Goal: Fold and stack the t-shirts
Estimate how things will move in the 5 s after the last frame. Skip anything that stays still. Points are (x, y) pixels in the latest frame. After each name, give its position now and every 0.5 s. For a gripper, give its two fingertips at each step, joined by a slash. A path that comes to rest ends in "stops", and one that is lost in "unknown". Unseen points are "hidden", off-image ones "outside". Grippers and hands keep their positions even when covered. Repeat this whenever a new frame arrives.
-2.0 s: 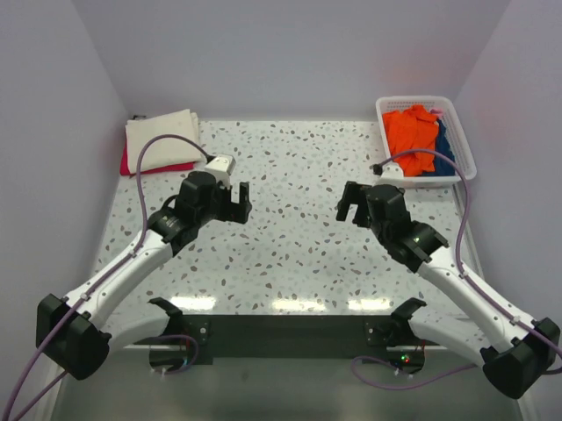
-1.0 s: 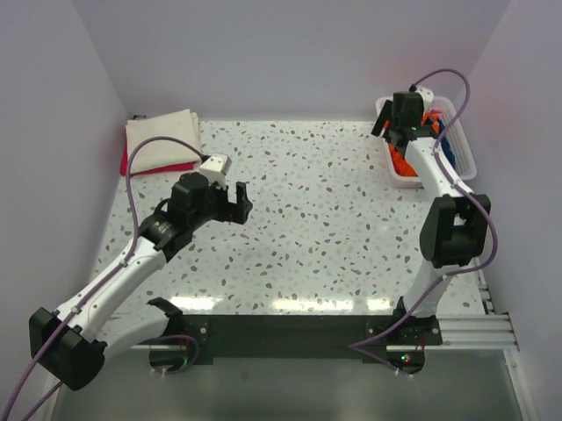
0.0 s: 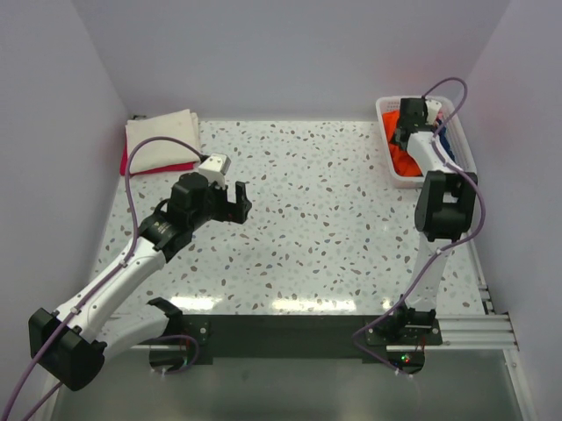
orange t-shirt: (410, 139) (410, 139) (410, 107) (350, 155) (291, 196) (309, 213) (311, 215) (313, 216) (312, 215) (310, 214) (305, 213)
robot's left gripper: (221, 197)/(250, 204) (222, 197)/(250, 204) (222, 197)/(251, 204) (221, 198)/(250, 204) (221, 201)/(250, 206) (239, 232)/(261, 230) (270, 193)/(284, 192) (285, 194)/(296, 194) (291, 197)/(292, 197) (279, 183)/(279, 183) (272, 189)/(272, 189)
robot's right gripper: (404, 143)/(424, 151) (416, 150)/(416, 150) (427, 87)/(427, 87) (350, 65)/(350, 65) (359, 137)/(360, 137) (364, 208)/(376, 212) (365, 204)/(379, 209) (366, 204)/(379, 209) (367, 209)/(380, 214) (354, 222)/(369, 225) (347, 226)/(363, 227)

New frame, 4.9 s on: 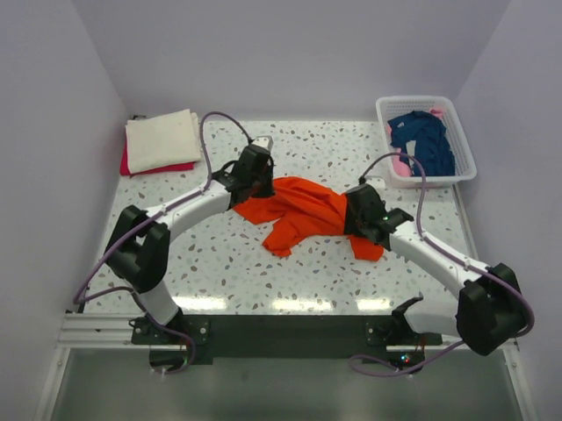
orange t-shirt: (306, 213) (304, 212) (294, 207) (299, 193) (299, 175) (295, 190) (284, 195) (287, 175) (294, 180) (294, 184) (293, 186)
robot's left gripper: (272, 189)/(272, 189) (270, 188)/(270, 188) (245, 172)/(245, 172) (196, 151)/(196, 151) (154, 124)/(154, 124) (160, 114)/(160, 114) (188, 63)/(188, 63) (177, 102)/(177, 102) (190, 238)/(202, 228) (181, 253)/(195, 238) (195, 250)/(205, 240)
robot's right gripper: (350, 226)/(366, 228) (352, 229)/(361, 229) (374, 192)/(374, 192) (406, 149)/(406, 149) (455, 116)/(455, 116) (435, 93)/(435, 93) (365, 43)/(365, 43) (380, 106)/(380, 106) (362, 238)/(376, 244) (364, 239)/(383, 247) (368, 236)/(388, 244)

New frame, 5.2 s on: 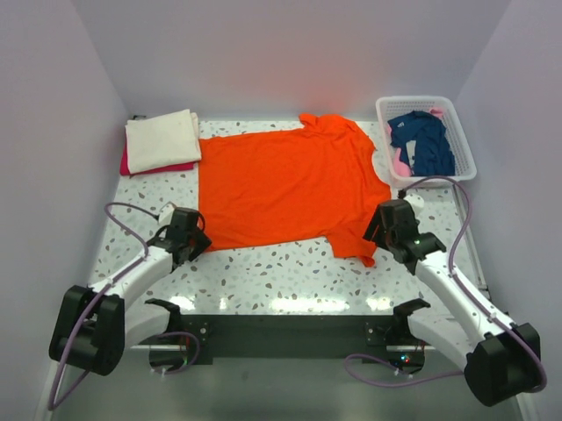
robot's left gripper: (200, 249)/(208, 242) (180, 236)/(180, 236) (179, 236)/(179, 236) (180, 235)/(180, 235) (181, 235)/(181, 235) (181, 235)/(181, 235) (181, 235)/(181, 235) (182, 236)/(182, 236) (182, 235)/(182, 235) (184, 241)/(184, 241) (185, 242)/(185, 242)
robot's right gripper: (369, 232)/(389, 240) (367, 234)/(387, 241) (349, 258)/(361, 261) (342, 266)/(351, 269) (345, 273)/(347, 274) (356, 238)/(357, 238) (343, 255)/(352, 254) (311, 261)/(320, 257) (311, 261)/(315, 259) (298, 254)/(298, 254) (301, 256)/(309, 253)

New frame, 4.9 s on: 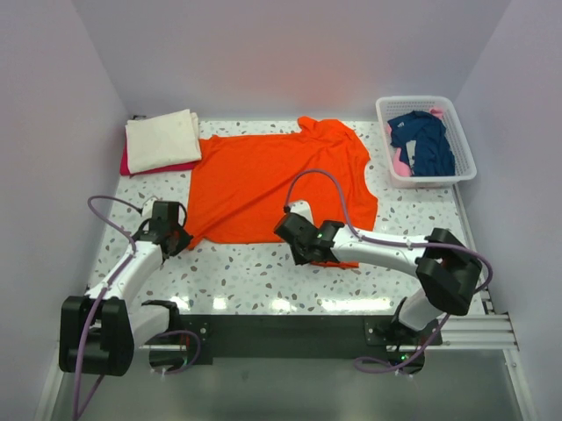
orange t-shirt: (286, 189) (286, 189) (286, 190) (286, 191) (286, 191) (286, 191) (285, 191) (289, 198) (291, 202) (291, 199) (292, 193)
robot's left gripper: (185, 243)/(185, 243) (185, 242)/(185, 242) (184, 239)/(184, 239) (184, 239)/(184, 239) (184, 238)/(184, 238) (185, 239)/(185, 239) (185, 240)/(185, 240) (185, 241)/(185, 241) (185, 248)/(185, 248) (190, 227)/(190, 227) (194, 206)/(194, 206)
robot's right gripper: (299, 255)/(305, 253) (304, 261)/(315, 257) (303, 256)/(303, 256) (292, 254)/(296, 253) (320, 233)/(340, 236) (344, 258)/(362, 262) (342, 250)/(346, 251) (363, 251)/(363, 251) (372, 257)/(372, 257) (360, 231)/(360, 231) (359, 207)/(359, 207)

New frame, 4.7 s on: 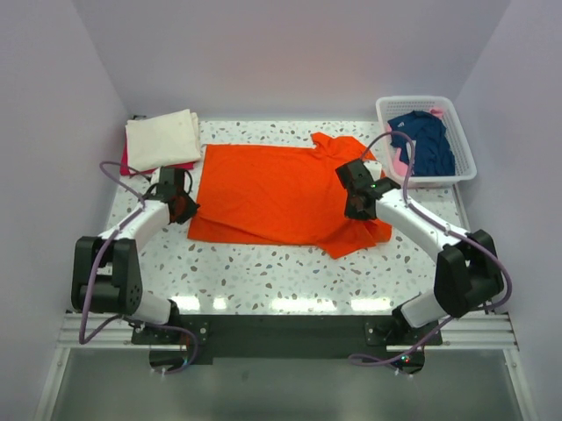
robot's left gripper: (193, 213)/(193, 213) (196, 203)/(196, 203) (196, 198)/(196, 198) (194, 190)/(194, 190) (196, 190)/(196, 190) (195, 194)/(198, 192) (176, 208)/(196, 193) (180, 229)/(199, 214) (181, 224)/(201, 209) stops
robot's right gripper: (357, 215)/(357, 215) (360, 204)/(360, 204) (363, 201)/(363, 201) (365, 200)/(365, 200) (363, 200)/(363, 200) (363, 200)/(363, 201) (360, 193)/(374, 198) (354, 228)/(367, 232) (346, 228)/(355, 232) (348, 228)/(352, 229) (347, 225)/(353, 227)

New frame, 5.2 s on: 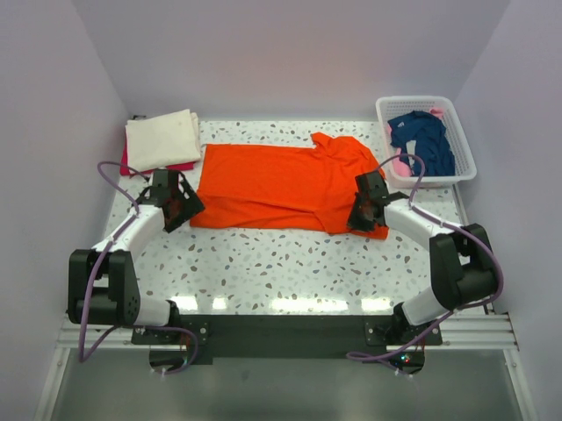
robot's right gripper: (349, 226)/(351, 227) (348, 213)/(348, 213) (336, 186)/(336, 186) (331, 176)/(337, 179) (342, 176)/(349, 178) (333, 199)/(339, 200) (318, 178)/(333, 180) (336, 189)/(343, 189) (336, 191)/(342, 192) (339, 175)/(345, 175) (346, 165)/(363, 167)

